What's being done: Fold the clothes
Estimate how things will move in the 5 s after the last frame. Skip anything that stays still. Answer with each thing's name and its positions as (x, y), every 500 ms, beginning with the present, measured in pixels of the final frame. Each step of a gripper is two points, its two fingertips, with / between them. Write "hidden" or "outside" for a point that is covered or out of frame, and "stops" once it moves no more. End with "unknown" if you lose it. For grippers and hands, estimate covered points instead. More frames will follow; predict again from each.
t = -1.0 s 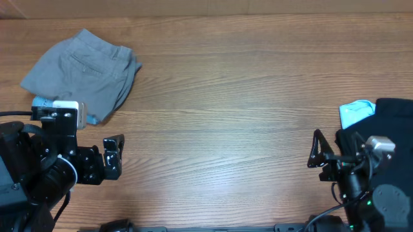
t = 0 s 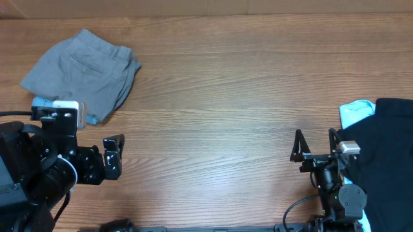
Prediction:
robot's left gripper: (78, 136)/(124, 138) (80, 136)/(125, 138) (92, 110)/(140, 125) (124, 129)/(161, 145) (134, 134)/(168, 149) stops

